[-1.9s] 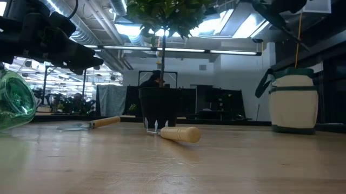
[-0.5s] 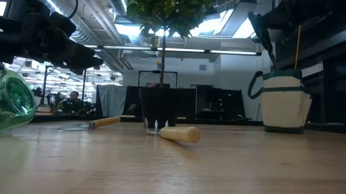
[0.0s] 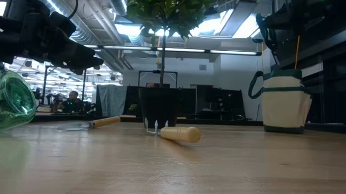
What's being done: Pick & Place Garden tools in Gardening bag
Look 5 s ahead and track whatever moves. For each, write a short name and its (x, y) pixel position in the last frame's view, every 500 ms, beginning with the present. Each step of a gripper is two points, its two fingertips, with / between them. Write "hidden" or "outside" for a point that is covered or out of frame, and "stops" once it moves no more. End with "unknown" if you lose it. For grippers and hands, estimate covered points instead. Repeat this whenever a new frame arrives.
dark green pruning shears: (269, 39) (274, 48) (270, 64) (269, 69) (270, 73) (271, 77) (270, 76) (269, 75) (268, 74) hidden hidden
robot's right gripper: (263, 24)/(264, 25) (267, 36)/(268, 37) (263, 50)/(264, 51) (262, 55)/(263, 55) (265, 57)/(266, 58) (266, 62)/(267, 63) (264, 59)/(269, 64) (259, 47)/(263, 54) (267, 53)/(272, 59) (285, 46)/(290, 55) (288, 43)/(291, 54)

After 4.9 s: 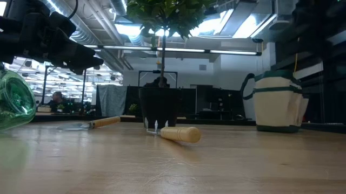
beige and green gardening bag: (279, 101) (279, 101) (279, 101) (279, 101) (273, 102) (267, 102) (263, 102) stops
robot's right gripper: (286, 43)/(289, 54) (315, 57)/(318, 69) (320, 88)/(329, 92) (309, 103)/(316, 103) (279, 107)/(287, 106) (255, 109)/(262, 109) (249, 86)/(254, 89) (269, 43)/(262, 51) outside/(261, 4) (255, 27)/(244, 32) (279, 17)/(267, 23)

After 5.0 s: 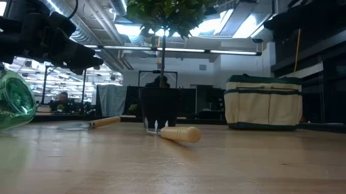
robot's left gripper: (103, 62)/(94, 54) (103, 62)/(94, 54) (103, 62)/(94, 54) (103, 62)/(94, 54) (101, 67)/(93, 59) (101, 67)/(93, 59) (104, 58)/(95, 50) (106, 54)/(101, 42) (107, 56)/(104, 46) (106, 55)/(103, 45) (104, 54)/(101, 45)
robot's right gripper: (279, 17)/(267, 23) (284, 22)/(274, 25) (282, 16)/(276, 22) stops

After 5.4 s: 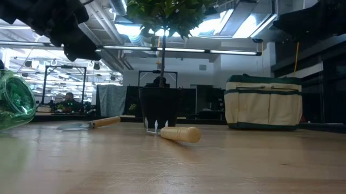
wooden-handled trowel: (90, 124) (90, 124) (90, 124) (89, 124) (86, 124) (84, 123) (85, 123) (86, 121) (112, 97) (137, 68) (162, 35)
robot's left gripper: (99, 59)/(95, 50) (87, 71)/(83, 61) (79, 94)/(78, 89) (95, 109)/(98, 106) (89, 126)/(94, 127) (90, 126)/(94, 128) (90, 127)/(91, 128) (96, 125)/(95, 124) (122, 99)/(121, 97) (145, 69)/(143, 67) (165, 37)/(163, 36)

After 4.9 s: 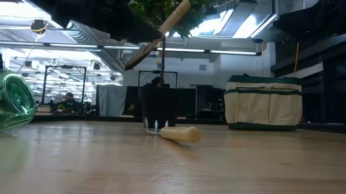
wooden-handled trowel: (157, 37) (178, 30) (201, 25) (227, 40) (234, 92) (222, 102) (210, 112) (202, 118) (167, 121) (159, 119) (177, 101)
small tree in black pot: (164, 63) (164, 63) (164, 63) (164, 63) (164, 63) (163, 63) (163, 63) (159, 63) (121, 62) (110, 62) (109, 62)
robot's left gripper: (163, 38)/(161, 36) (188, 41)/(186, 41) (204, 14)/(204, 15) (237, 41)/(238, 43) (235, 99)/(236, 103) (225, 114)/(226, 118) (208, 123)/(208, 127) (204, 128)/(205, 132) (164, 126)/(163, 129) (158, 123)/(157, 126) (183, 101)/(182, 104)

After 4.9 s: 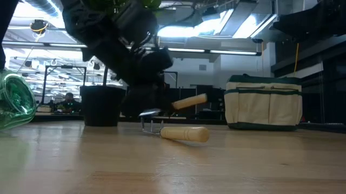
wooden-handled trowel: (172, 106) (197, 79) (223, 40) (230, 25) (226, 36) (222, 47) (218, 56) (218, 56) (217, 56) (217, 54) (217, 53)
robot's left gripper: (176, 107)/(176, 110) (201, 79)/(201, 82) (226, 41)/(227, 43) (233, 25)/(235, 26) (228, 37)/(230, 38) (224, 50)/(226, 51) (218, 59)/(220, 60) (218, 59)/(219, 61) (219, 57)/(220, 58) (220, 55)/(222, 56) (222, 52)/(223, 53)
robot's right gripper: (282, 18)/(276, 24) (282, 18)/(276, 24) (282, 18)/(276, 24) (282, 18)/(276, 24) (282, 18)/(276, 24) (282, 18)/(276, 24) (287, 11)/(278, 20) (296, 9)/(281, 19) (259, 24)/(251, 31) (243, 33)/(238, 39) (238, 32)/(235, 36)

